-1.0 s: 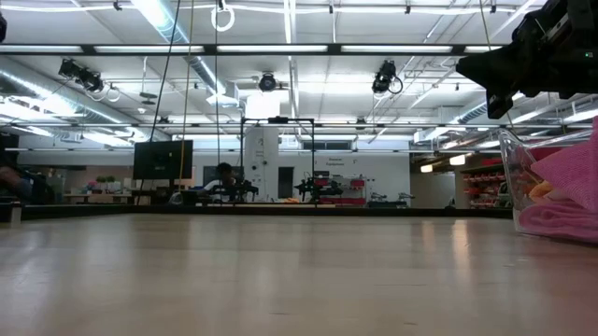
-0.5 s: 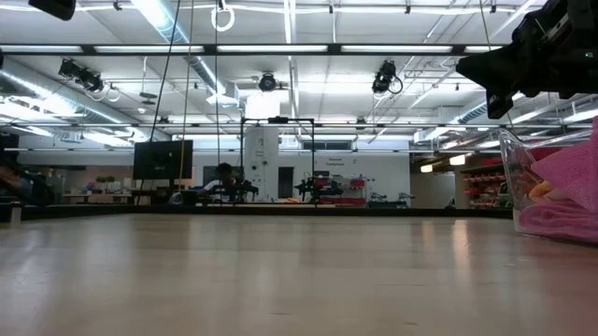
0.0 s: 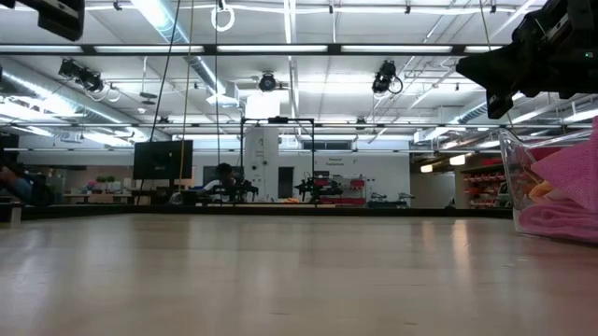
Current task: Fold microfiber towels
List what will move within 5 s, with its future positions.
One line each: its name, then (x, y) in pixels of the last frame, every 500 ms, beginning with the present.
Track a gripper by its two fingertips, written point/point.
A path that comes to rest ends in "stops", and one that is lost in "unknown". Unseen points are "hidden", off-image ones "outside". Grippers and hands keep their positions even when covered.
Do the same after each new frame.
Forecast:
robot's left gripper: outside outside outside outside (129, 15)/(125, 11) (130, 44)/(126, 42) (126, 67)/(122, 66) (124, 76)/(120, 75) (124, 75)/(120, 74) (126, 64)/(123, 63) (139, 65)/(135, 63)

